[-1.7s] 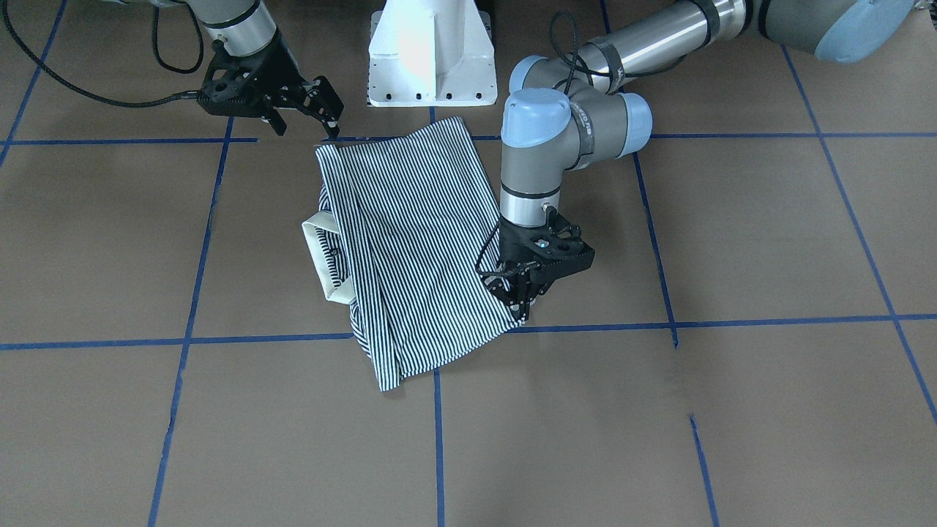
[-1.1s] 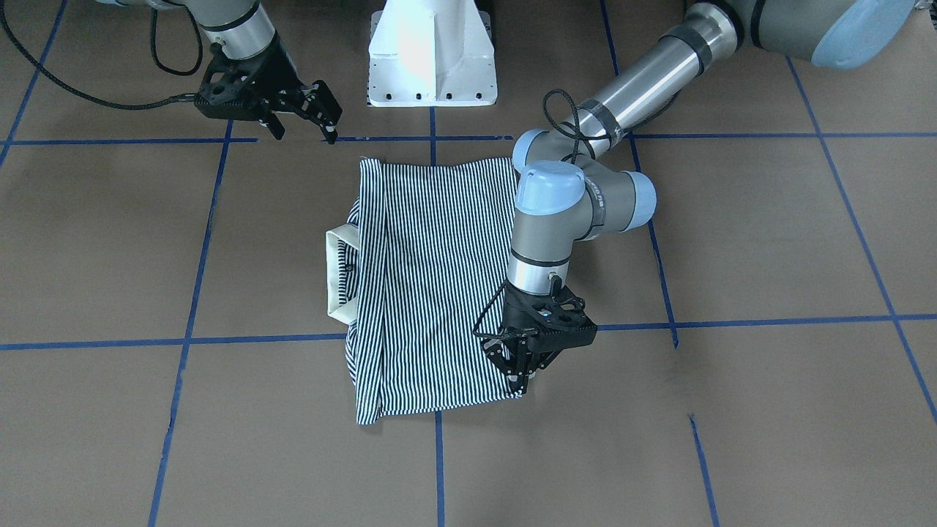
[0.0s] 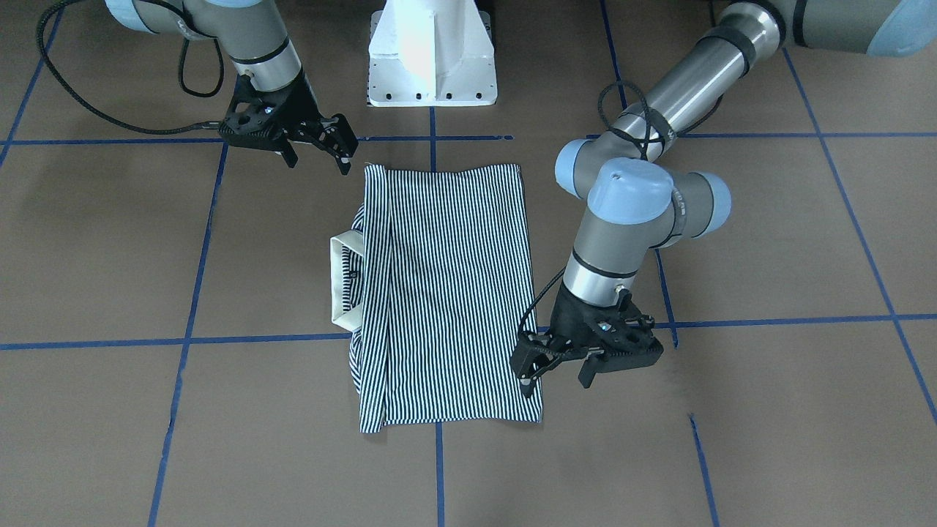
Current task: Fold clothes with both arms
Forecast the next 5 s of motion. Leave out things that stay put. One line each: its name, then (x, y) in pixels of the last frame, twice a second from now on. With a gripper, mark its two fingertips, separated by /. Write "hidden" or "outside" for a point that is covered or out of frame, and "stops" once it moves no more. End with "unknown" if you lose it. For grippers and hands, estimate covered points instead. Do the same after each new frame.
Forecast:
robot's left gripper: (581, 384)/(527, 392) (609, 297)/(555, 303) (609, 255)/(555, 257) (607, 253)/(553, 255) (607, 254)/(554, 257) (605, 255)/(552, 257) (602, 254)/(549, 256) stops
robot's right gripper: (347, 174)/(298, 168) (369, 187)/(318, 182) (401, 187)/(351, 186) (398, 186)/(350, 188) (391, 184)/(344, 186) (390, 183)/(344, 185) (386, 184)/(340, 186) (382, 183)/(335, 186) (366, 189)/(319, 191) (342, 188)/(294, 190) (357, 198)/(308, 203)

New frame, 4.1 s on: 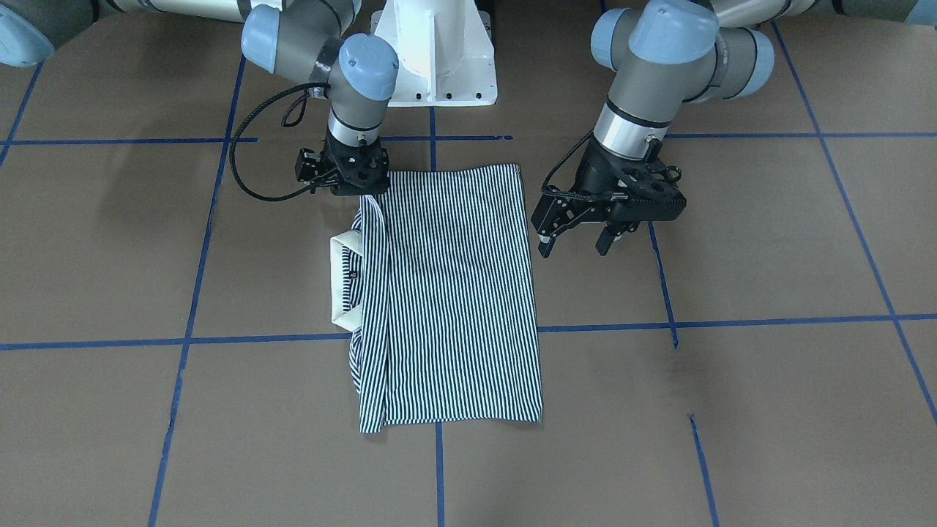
robot's right gripper: (362, 189)/(315, 192) (342, 188)/(293, 190) (363, 202)/(314, 207) (389, 225)/(341, 231) (381, 227)/(333, 232) (367, 233)/(319, 238) (316, 237)/(264, 244) (297, 245)/(240, 253) (364, 281)/(309, 293) (380, 304)/(328, 316) (371, 308)/(320, 320)

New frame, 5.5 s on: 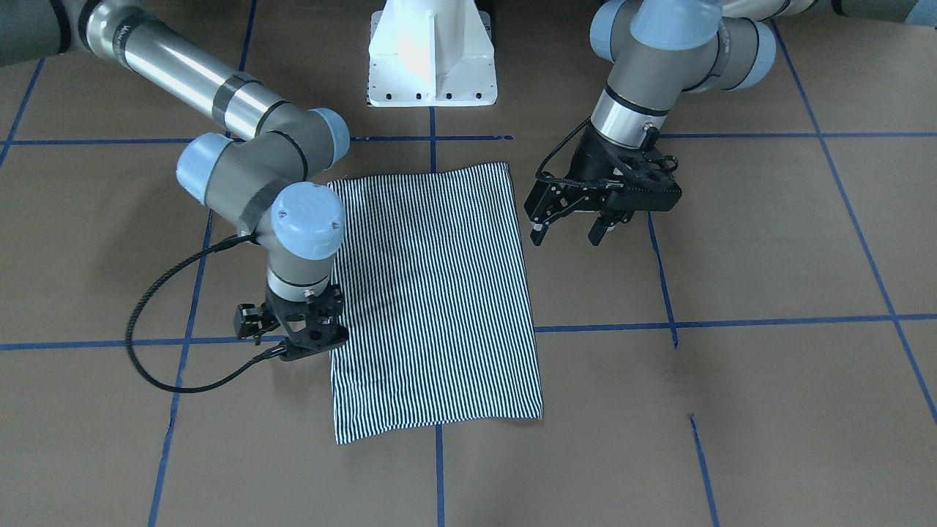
robot's left gripper: (590, 243)/(536, 242) (587, 242)/(533, 241) (546, 208)/(501, 216) (519, 169)/(482, 187) (519, 162)/(482, 181) (511, 165)/(476, 184) (511, 168)/(477, 187) (512, 168)/(479, 186) (510, 169)/(481, 185) (494, 177)/(493, 177) (499, 167)/(497, 168)
robot's right gripper: (321, 327)/(266, 341) (281, 341)/(218, 360) (318, 294)/(256, 310) (334, 243)/(275, 257) (335, 236)/(275, 249) (335, 234)/(276, 248) (335, 234)/(276, 248) (335, 234)/(276, 247) (335, 233)/(276, 246) (334, 233)/(275, 247) (340, 229)/(281, 238)

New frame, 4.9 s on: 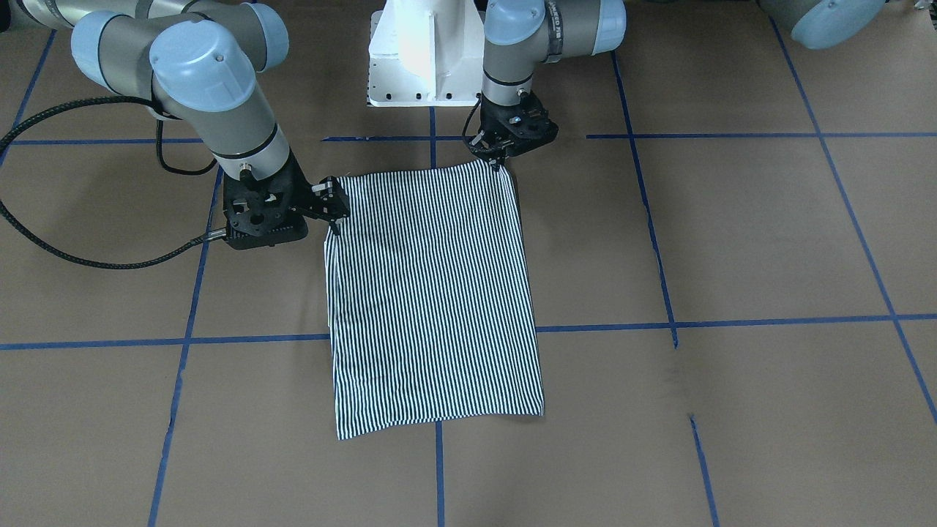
robot's right gripper: (336, 232)/(277, 243) (370, 207)/(317, 202) (401, 195)/(359, 174) (407, 197)/(370, 173) stops

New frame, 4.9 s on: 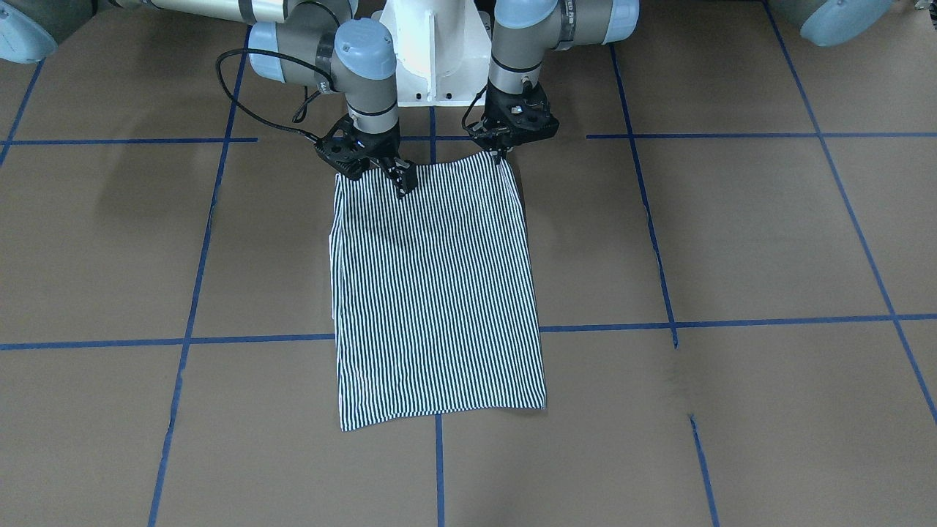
striped shirt with white collar: (435, 291) (435, 291) (435, 291) (435, 291) (438, 275) (441, 256) (443, 257) (444, 268) (445, 278) (446, 292) (446, 306)
robot's left gripper: (498, 162)/(497, 163) (499, 163)/(497, 164) (498, 163)/(497, 164) (498, 163)/(497, 163) (496, 155)/(494, 155) (494, 128)/(493, 128) (497, 134)/(495, 134) (505, 161)/(503, 161) (504, 182)/(503, 182) (516, 217)/(514, 217) (542, 314)/(540, 315)
robot's right gripper: (401, 196)/(368, 173) (395, 194)/(375, 179) (393, 191)/(386, 186) (394, 189)/(391, 187) (397, 177)/(395, 175) (399, 151)/(396, 149) (399, 159)/(396, 158) (395, 189)/(392, 188) (406, 222)/(403, 220) (411, 259)/(407, 258) (410, 350)/(406, 348)

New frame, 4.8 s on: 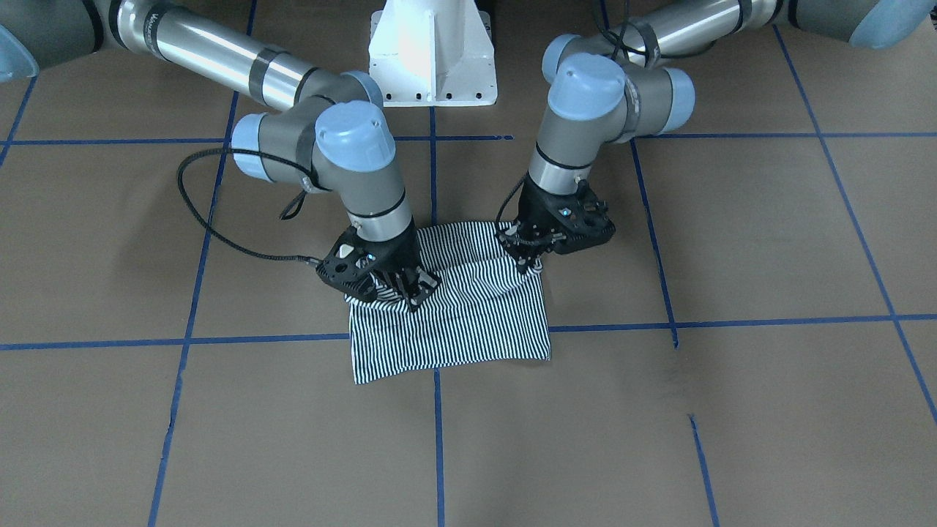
striped shirt with white collar: (447, 300) (446, 314) stops
robot's left gripper: (522, 270)/(521, 271) (580, 339)/(554, 346) (615, 345)/(565, 356) (665, 312)/(614, 319) (675, 297)/(622, 304) (673, 296)/(620, 302) (692, 294)/(636, 298) (804, 274)/(739, 271) outside/(884, 229) outside/(905, 214) outside/(935, 208)
robot's right gripper: (416, 308)/(413, 307) (410, 385)/(382, 375) (429, 391)/(373, 378) (425, 354)/(368, 356) (407, 354)/(353, 361) (347, 404)/(286, 414) (257, 417)/(186, 430) (13, 404)/outside outside outside outside

